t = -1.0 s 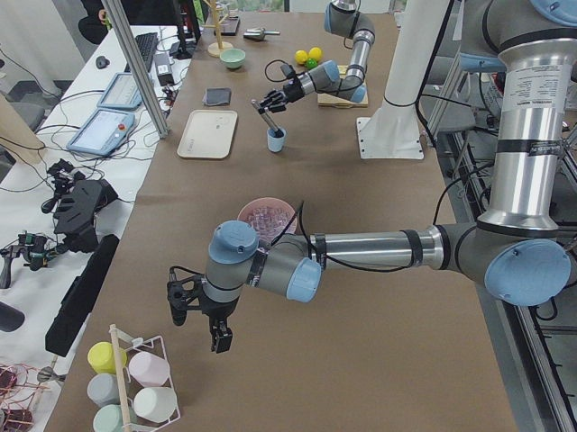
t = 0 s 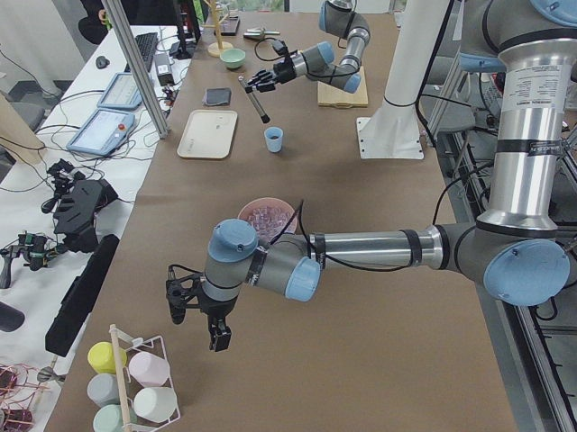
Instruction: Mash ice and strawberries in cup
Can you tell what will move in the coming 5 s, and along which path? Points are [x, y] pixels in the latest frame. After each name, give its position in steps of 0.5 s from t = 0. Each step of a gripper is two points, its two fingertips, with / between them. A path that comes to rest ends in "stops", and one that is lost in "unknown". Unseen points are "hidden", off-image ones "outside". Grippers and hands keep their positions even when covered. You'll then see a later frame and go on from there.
steel muddler with black tip: [254, 100] [242, 86] [229, 72] [231, 62] [248, 56] [265, 49] [272, 50] [275, 53] [274, 58] [275, 61] [276, 64]
robot's left gripper: [214, 347]/[205, 313] [212, 344]/[204, 310] [208, 336]/[201, 302] [202, 319]/[198, 285] [201, 308]/[200, 275] [199, 295]/[201, 263] [193, 281]/[198, 251] [192, 277]/[198, 248] stops
robot's right gripper: [244, 92]/[243, 88] [221, 69]/[220, 66] [208, 64]/[207, 61] [214, 53]/[214, 50] [234, 42]/[235, 40] [254, 52]/[254, 49] [264, 58]/[264, 55] [264, 59]/[264, 56] [264, 64]/[264, 61] [265, 67]/[266, 63] [266, 71]/[266, 67]

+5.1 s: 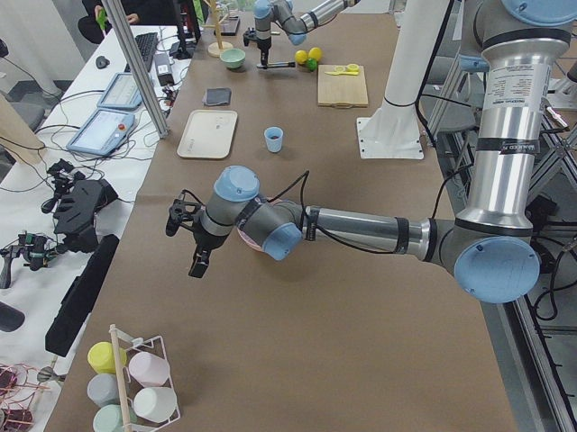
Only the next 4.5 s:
robot's left gripper: [192, 275]/[199, 246] [192, 274]/[199, 246] [191, 272]/[198, 243] [186, 266]/[197, 238] [186, 267]/[198, 237] [190, 275]/[202, 245] [198, 286]/[210, 255] [208, 299]/[218, 267] [218, 285]/[228, 256] [222, 280]/[231, 251]
robot's right gripper: [265, 71]/[266, 67] [262, 71]/[264, 64] [251, 59]/[254, 50] [249, 34]/[250, 25] [266, 11]/[269, 5] outside [280, 0]/outside [282, 2]/outside stops

